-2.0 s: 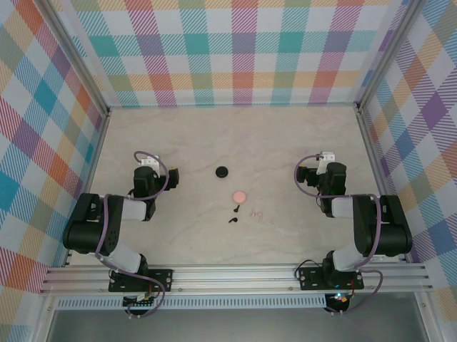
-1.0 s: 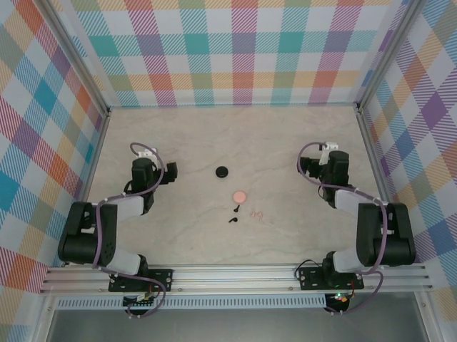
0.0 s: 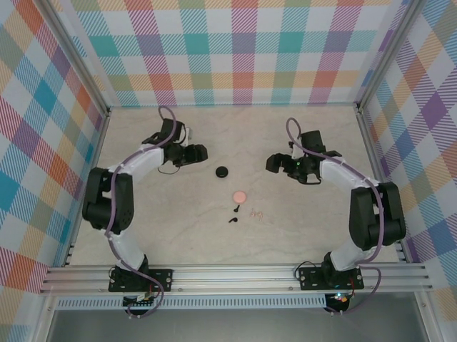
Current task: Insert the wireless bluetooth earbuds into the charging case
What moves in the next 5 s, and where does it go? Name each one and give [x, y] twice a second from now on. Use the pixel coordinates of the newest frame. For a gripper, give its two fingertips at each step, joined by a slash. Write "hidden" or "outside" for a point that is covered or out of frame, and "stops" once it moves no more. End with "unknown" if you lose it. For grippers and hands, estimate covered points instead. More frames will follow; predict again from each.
black round charging case: [222, 172] [222, 172] [223, 173] [224, 174] [225, 174] [225, 174] [224, 175] [224, 175] [224, 174] [224, 172] [225, 159]
robot's left gripper: [191, 160]/[205, 157] [211, 166]/[221, 163] [218, 169]/[226, 167] [218, 176]/[227, 173] [214, 176]/[222, 172] [212, 176]/[219, 172] [215, 176]/[222, 171] [219, 177]/[225, 173] [221, 177]/[226, 173] [222, 175]/[226, 171] [224, 174]/[227, 171]
robot's right gripper: [268, 167]/[287, 174] [257, 172]/[273, 178] [250, 174]/[262, 179] [241, 174]/[252, 178] [233, 170]/[239, 173] [229, 172]/[234, 174] stops

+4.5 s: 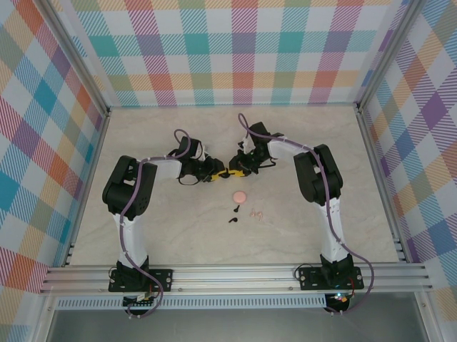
black round charging case: [224, 172] [225, 159] [227, 146] [229, 136] [236, 137] [239, 138] [239, 137] [239, 137] [239, 138] stops
robot's left gripper: [222, 175]/[226, 171] [224, 174]/[227, 171] [225, 156]/[228, 154] [229, 136]/[232, 136] [236, 137]/[238, 137] [237, 138]/[239, 138] [237, 137]/[240, 138] [238, 138]/[240, 139] [238, 140]/[240, 141] stops
robot's right gripper: [228, 172]/[231, 174] [229, 173]/[234, 175] [247, 153]/[253, 158] [245, 139]/[250, 141] [241, 138]/[244, 138] [239, 140]/[240, 139] [241, 138]/[241, 138] stops

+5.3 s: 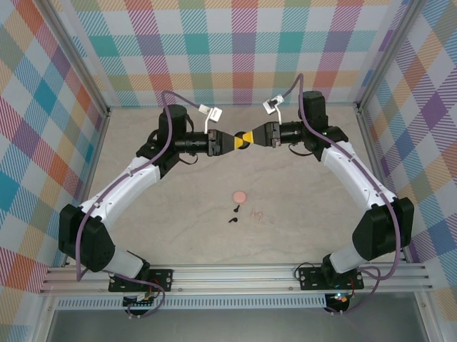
black round charging case: [241, 140] [241, 139] [242, 139] [241, 144] [242, 147] [242, 151] stops
robot's left gripper: [241, 143]/[243, 143] [243, 142]/[245, 143] [243, 142]/[245, 142] [243, 143]/[244, 146] [244, 149]/[246, 153] [244, 152]/[246, 157] [245, 157]/[247, 162] [246, 156]/[247, 161] [248, 155]/[249, 160] [247, 153]/[248, 157] [244, 149]/[246, 153]
robot's right gripper: [244, 138]/[244, 138] [243, 137]/[244, 136] [244, 137]/[246, 136] [246, 147]/[252, 145] [245, 153]/[252, 150] [246, 153]/[254, 150] [247, 150]/[256, 147] [247, 150]/[256, 147] [248, 151]/[258, 147] [253, 148]/[264, 143] [256, 151]/[268, 147]

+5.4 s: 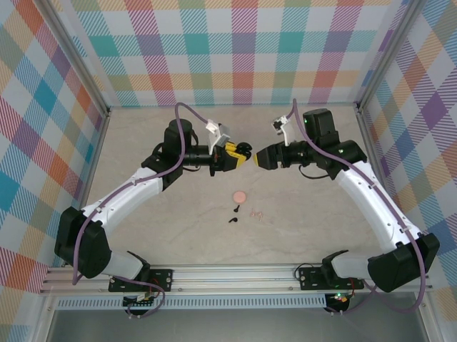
black round charging case: [243, 151] [245, 158] [246, 156] [247, 152] [247, 148] [247, 146] [248, 145] [245, 149] [234, 150] [223, 151] [219, 155]
robot's left gripper: [244, 154]/[245, 158] [246, 161]/[246, 165] [248, 163]/[248, 167] [249, 156]/[250, 160] [249, 150]/[251, 155] [249, 148]/[251, 154] [249, 148]/[251, 152] [247, 153]/[248, 158] [232, 151]/[233, 155] [221, 154]/[223, 158] [216, 157]/[218, 161]
robot's right gripper: [254, 158]/[264, 154] [249, 159]/[256, 155] [249, 159]/[254, 156] [251, 152]/[255, 150] [251, 146]/[254, 145] [252, 145]/[254, 144] [253, 143]/[255, 143] [263, 147]/[271, 146] [263, 173]/[272, 172] [247, 203]/[256, 204] [235, 208]/[243, 210]

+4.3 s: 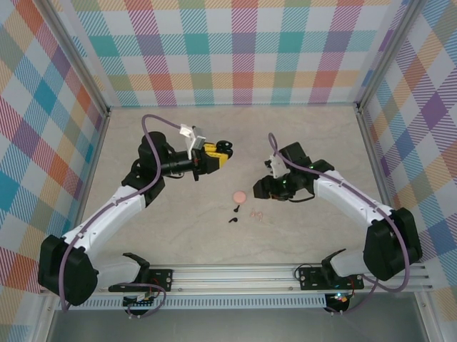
black round charging case: [224, 150] [220, 153] [216, 157] stops
black earbud: [236, 209] [236, 209] [236, 209] [236, 209] [240, 209] [247, 208] [255, 206] [266, 202] [278, 199] stops
robot's left gripper: [224, 152]/[226, 156] [217, 155]/[219, 159] [216, 159]/[218, 163] stops
robot's right gripper: [254, 195]/[263, 196] [241, 212]/[249, 213] [233, 206]/[241, 208] [234, 208]/[242, 209] [237, 209]/[241, 210] [243, 210]/[246, 210] [256, 200]/[258, 201] [277, 194]/[281, 196] [280, 190]/[288, 192] [276, 187]/[279, 187] [278, 192]/[281, 192]

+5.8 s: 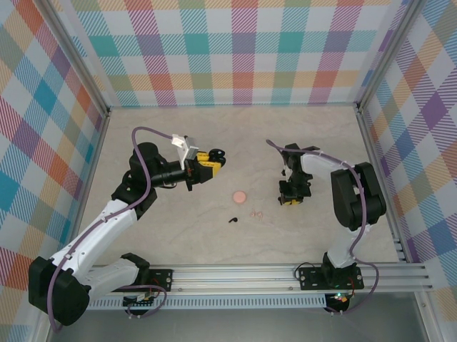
robot's right gripper: [286, 203]/[291, 203] [278, 195]/[288, 196] [274, 197]/[284, 196] [275, 198]/[284, 198] [277, 199]/[284, 198] [277, 198]/[284, 198] [275, 200]/[284, 199] [277, 202]/[283, 202] [276, 202]/[283, 201] stops

